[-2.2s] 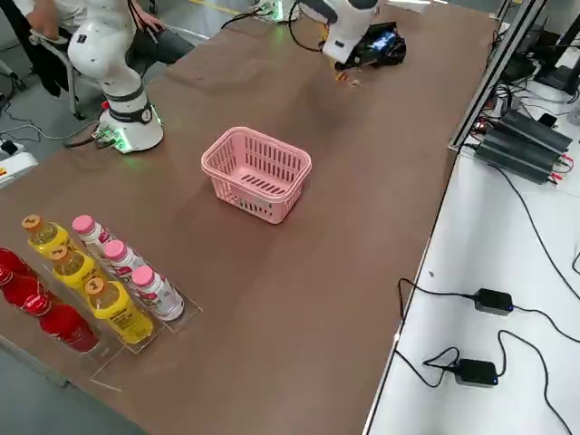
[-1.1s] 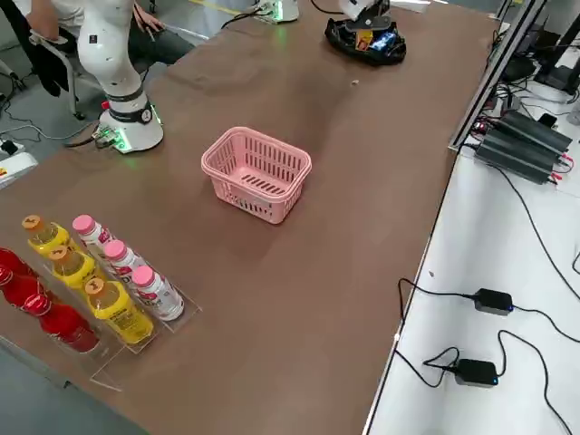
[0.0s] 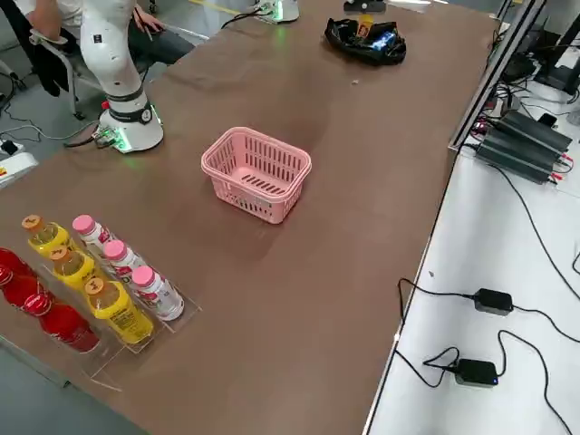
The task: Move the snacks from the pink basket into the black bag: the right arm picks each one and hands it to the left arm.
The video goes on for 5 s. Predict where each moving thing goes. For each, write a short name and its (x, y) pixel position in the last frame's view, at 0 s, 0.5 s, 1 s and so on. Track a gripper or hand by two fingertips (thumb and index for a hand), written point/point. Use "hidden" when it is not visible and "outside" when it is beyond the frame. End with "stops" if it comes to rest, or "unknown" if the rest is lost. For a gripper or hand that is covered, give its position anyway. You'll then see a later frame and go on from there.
yellow snack packet: (364, 26) (364, 23) (364, 17) (363, 9) hidden hidden (362, 32) stops
robot's left gripper: outside outside outside outside outside outside (375, 18)/(371, 13) (375, 23)/(370, 18) (380, 24)/(372, 16) (394, 12)/outside outside
robot's right gripper: (362, 6)/(370, 6) (363, 3)/(371, 3) (362, 2)/(373, 2) outside (350, 16)/(377, 11) (347, 46)/(367, 35) (349, 68)/(361, 56) (339, 102)/(348, 86) (315, 132)/(323, 113) (294, 150)/(301, 130) (278, 174)/(285, 154)

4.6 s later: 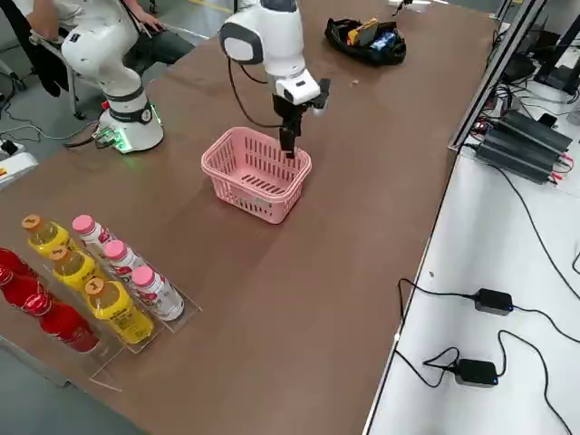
human hand on the left: (57, 33)/(55, 40) outside outside outside outside (101, 87)/(98, 95) (101, 87)/(99, 95) outside outside outside outside
human hand on the right: (145, 28)/(159, 31) (151, 28)/(164, 32) (157, 29)/(169, 33) (163, 29)/(174, 34) (160, 31)/(168, 36) (157, 31)/(163, 37) (157, 29)/(162, 36) outside outside outside outside
robot's left gripper: (398, 8)/outside outside outside outside outside outside outside outside outside stops
robot's right gripper: (292, 156)/(298, 136) (277, 176)/(283, 155) (267, 184)/(275, 165) (256, 193)/(270, 173) (257, 196)/(272, 176) (262, 195)/(277, 177) (264, 194)/(279, 176) (264, 195)/(278, 177) (263, 197)/(277, 178) stops

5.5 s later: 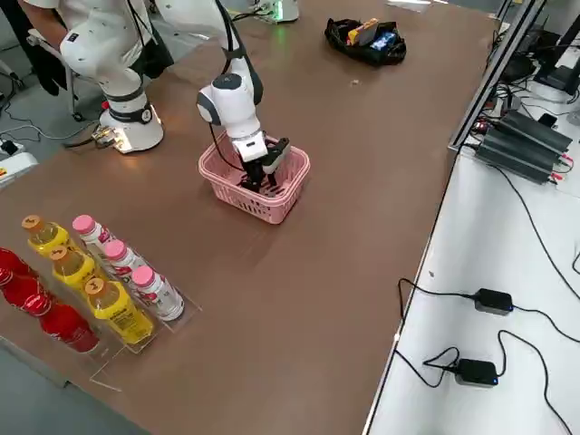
teal snack packet: (258, 199) (259, 198) (260, 198) (261, 196) (262, 194) (264, 191) (265, 189) stops
robot's right gripper: (260, 204)/(273, 185) (260, 204)/(273, 187) (262, 204)/(272, 190) (264, 203)/(273, 190) (266, 200)/(274, 188) (269, 197)/(276, 186) (271, 195)/(276, 189) (273, 194)/(275, 190) stops

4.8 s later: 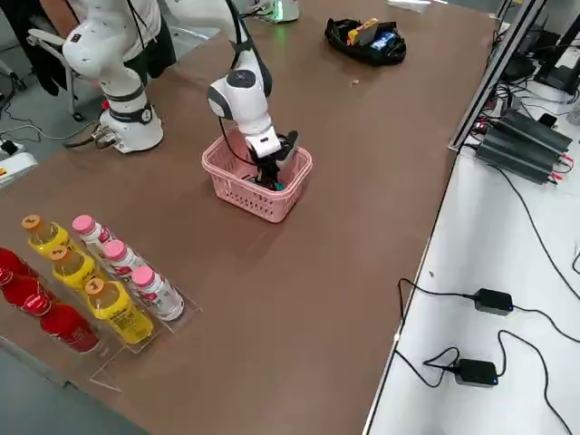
teal snack packet: (267, 186) (266, 185) (267, 173) (267, 161) (271, 144) (282, 119) (302, 89) (323, 71) (344, 55) (365, 39) (374, 28)
robot's right gripper: (274, 190)/(276, 186) (274, 190)/(276, 185) (276, 186)/(277, 181) (276, 167)/(277, 163) (277, 149)/(279, 145) (288, 128)/(291, 125) (307, 99)/(310, 96) (324, 64)/(328, 62) (346, 43)/(350, 43) (366, 28)/(371, 28) (374, 15)/(378, 15)

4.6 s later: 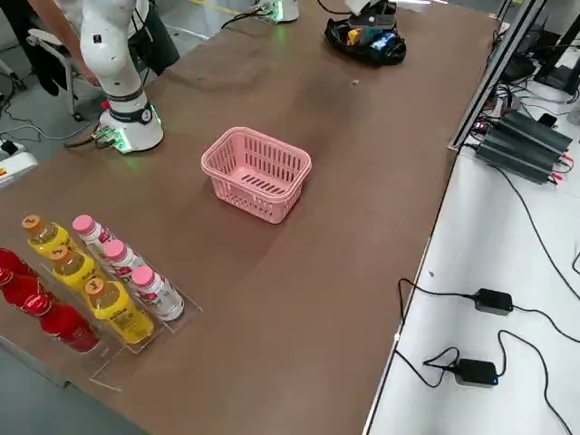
teal snack packet: (369, 35) (375, 26) (376, 20) (375, 15) hidden hidden hidden hidden hidden (371, 40) (371, 40)
robot's left gripper: outside outside outside outside outside outside outside (371, 10)/(371, 8) (371, 19)/(371, 10) outside outside
robot's right gripper: (369, 25)/(374, 25) (374, 14)/(379, 15) (374, 13)/(379, 13) (372, 9)/(377, 9) (369, 5)/(382, 7) (364, 5)/(391, 6) (361, 30)/(389, 19) (359, 52)/(377, 37) (357, 65)/(367, 48) (336, 74)/(343, 57) (283, 70)/(295, 51)

